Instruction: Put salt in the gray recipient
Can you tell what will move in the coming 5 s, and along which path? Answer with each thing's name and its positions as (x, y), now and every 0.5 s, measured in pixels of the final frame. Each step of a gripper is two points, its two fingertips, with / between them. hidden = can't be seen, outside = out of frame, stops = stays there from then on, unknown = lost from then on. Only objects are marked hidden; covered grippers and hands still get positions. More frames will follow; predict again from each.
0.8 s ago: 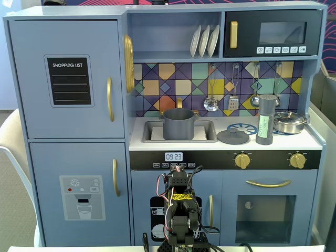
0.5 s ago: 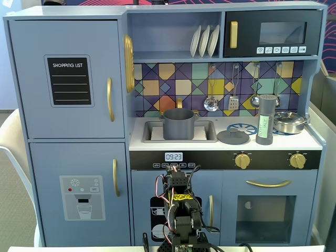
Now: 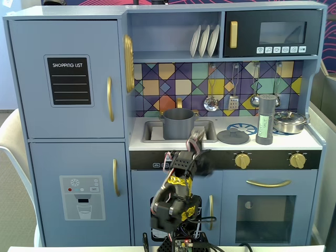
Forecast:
gray salt shaker with green label: (266, 120) (266, 120) (266, 120) (266, 117) (238, 94) (196, 83) (175, 86) (169, 89) (167, 94) (176, 83) (196, 73)
black robot gripper: (211, 160)/(200, 156) (259, 122)/(246, 122) (271, 120)/(256, 120) (278, 117)/(261, 115) (245, 97)/(231, 90) (195, 90)/(196, 77) (170, 93)/(180, 79) (163, 96)/(173, 81) (162, 100)/(172, 86) (173, 90)/(177, 73) (198, 81)/(194, 66)

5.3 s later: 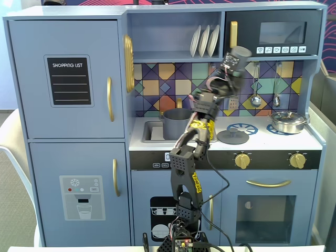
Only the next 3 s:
gray salt shaker with green label: (233, 72) (259, 101) (265, 113) (264, 119) stops
black robot gripper: (242, 79)/(226, 72) (271, 100)/(252, 98) (277, 110)/(259, 110) (276, 116)/(258, 116) (276, 119)/(257, 117) (256, 130)/(242, 126) (182, 146)/(175, 146)

